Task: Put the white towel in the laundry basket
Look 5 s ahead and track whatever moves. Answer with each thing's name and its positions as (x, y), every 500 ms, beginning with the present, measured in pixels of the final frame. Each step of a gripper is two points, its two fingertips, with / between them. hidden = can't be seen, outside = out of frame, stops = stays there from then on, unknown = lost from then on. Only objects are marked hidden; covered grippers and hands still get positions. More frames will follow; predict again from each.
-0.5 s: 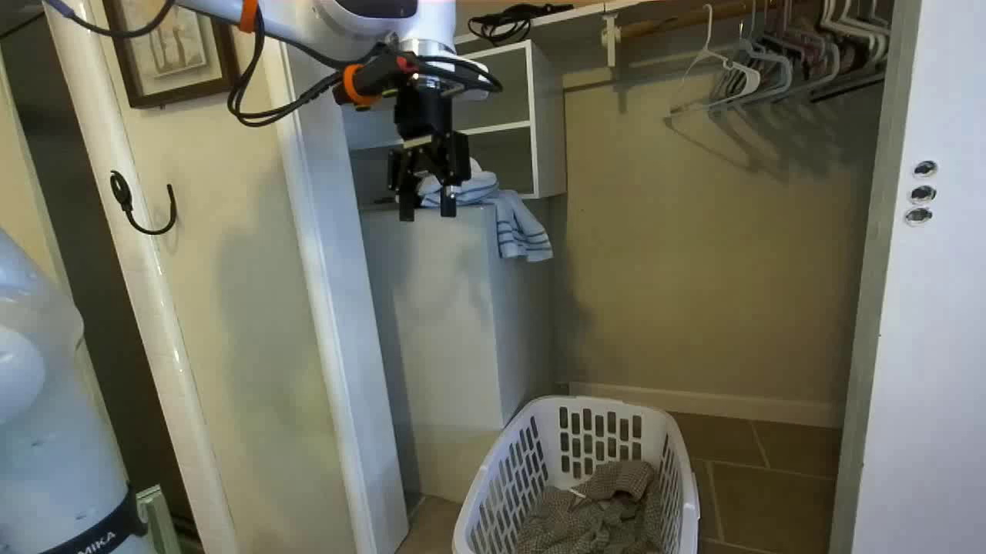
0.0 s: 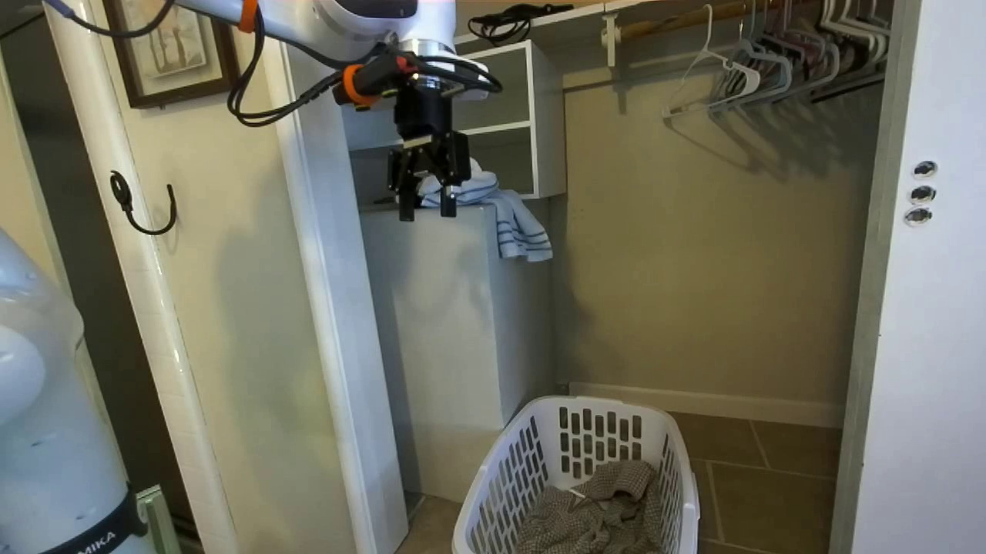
gripper: (450, 215)/(412, 221) (473, 206)/(434, 213) (507, 192)/(472, 192) (515, 176)/(479, 169) (494, 171)/(461, 158) (493, 170)/(460, 156) (494, 171)/(461, 158) (496, 190)/(465, 174) (488, 192)/(459, 177) (470, 185)/(456, 177) (461, 176)/(456, 173)

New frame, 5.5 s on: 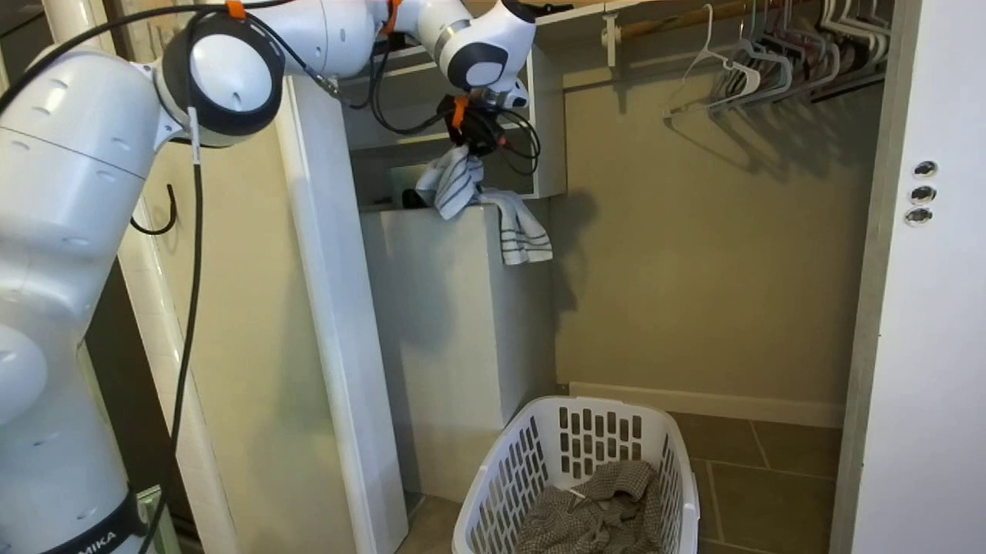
white striped towel: (487, 203) (495, 197) (504, 254) (513, 316) (523, 362) (532, 394) (541, 427) (541, 476) (531, 510) (544, 524) (552, 540)
gripper: (466, 163)/(462, 160) (479, 134)/(474, 132) (508, 152)/(504, 151) (522, 230)/(517, 229) (516, 272)/(511, 270) (516, 271)/(511, 269) (542, 331)/(537, 329) (537, 413)/(533, 410) (527, 467)/(523, 463) (560, 482)/(550, 470) (561, 433)/(538, 408)

